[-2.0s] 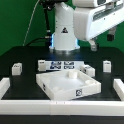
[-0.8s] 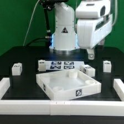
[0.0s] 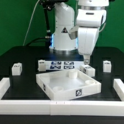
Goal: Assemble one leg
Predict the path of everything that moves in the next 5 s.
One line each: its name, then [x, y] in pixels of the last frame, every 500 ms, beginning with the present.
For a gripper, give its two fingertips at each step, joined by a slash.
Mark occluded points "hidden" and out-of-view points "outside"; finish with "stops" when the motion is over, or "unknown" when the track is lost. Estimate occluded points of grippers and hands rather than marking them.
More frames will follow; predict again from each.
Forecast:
white square tabletop: [67, 84] [67, 84] [67, 84] [67, 84] [67, 84] [64, 84] [62, 84] [65, 85] [76, 87] [86, 90] [92, 91]
gripper: [87, 63]/[89, 56] [75, 70]/[70, 63] [73, 70]/[68, 63] [63, 76]/[58, 69] [62, 76]/[58, 70] [60, 74]/[59, 73] [59, 74]/[59, 73] [62, 75]/[62, 74] [78, 80]/[78, 79] [89, 82]/[89, 81] [91, 81]/[91, 80]

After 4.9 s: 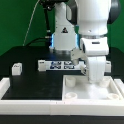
gripper: [91, 81]/[91, 80] [92, 83]/[90, 78] [92, 85]/[89, 77] [94, 83]/[92, 74] [96, 70]/[94, 62] [92, 70]/[97, 63] [93, 65]/[109, 62] [97, 63]/[115, 63] [100, 63]/[118, 63] [104, 63]/[121, 63] [101, 63]/[117, 64]

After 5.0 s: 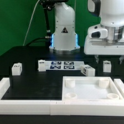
white table leg with tags: [107, 66] [107, 66] [107, 66] [107, 66] [107, 66] [108, 66] [107, 64] [104, 59] [102, 53] [101, 50] [100, 49]
gripper: [101, 63]/[117, 64] [96, 63]/[111, 64] [99, 60]/[115, 61] [99, 63]/[115, 64] [102, 64]/[114, 65] [104, 64]/[111, 64] [102, 59]/[109, 59] [99, 53]/[106, 53] [99, 53]/[106, 53] [97, 45]/[104, 44] [93, 46]/[100, 45]

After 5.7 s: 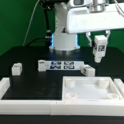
white table leg with tags: [100, 48] [103, 53] [113, 65] [115, 68] [114, 76] [115, 81] [115, 84] [115, 85] stops
gripper: [94, 46]/[103, 45] [96, 48]/[105, 47] [105, 62]/[115, 61] [106, 65]/[117, 64] [105, 74]/[116, 72] [107, 79]/[117, 77] [107, 82]/[118, 80] [108, 82]/[118, 81] [102, 83]/[123, 80] [101, 83]/outside [99, 76]/[123, 73]

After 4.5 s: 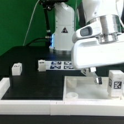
gripper: [101, 83]/outside [99, 76]/[123, 73] [100, 71]/[123, 67] [101, 69]/[123, 67] [100, 70]/[123, 68] [101, 80]/outside [107, 82]/[123, 80] [110, 82]/[121, 81] [114, 81]/outside [116, 79]/outside [112, 78]/outside

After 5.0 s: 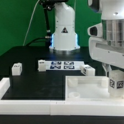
gripper: [112, 78]/outside [108, 79]/outside [107, 82]/outside [112, 82]/[123, 79] [113, 81]/outside [113, 80]/[123, 82] [117, 79]/outside [111, 78]/outside [108, 80]/outside [108, 82]/outside [113, 81]/[123, 79]

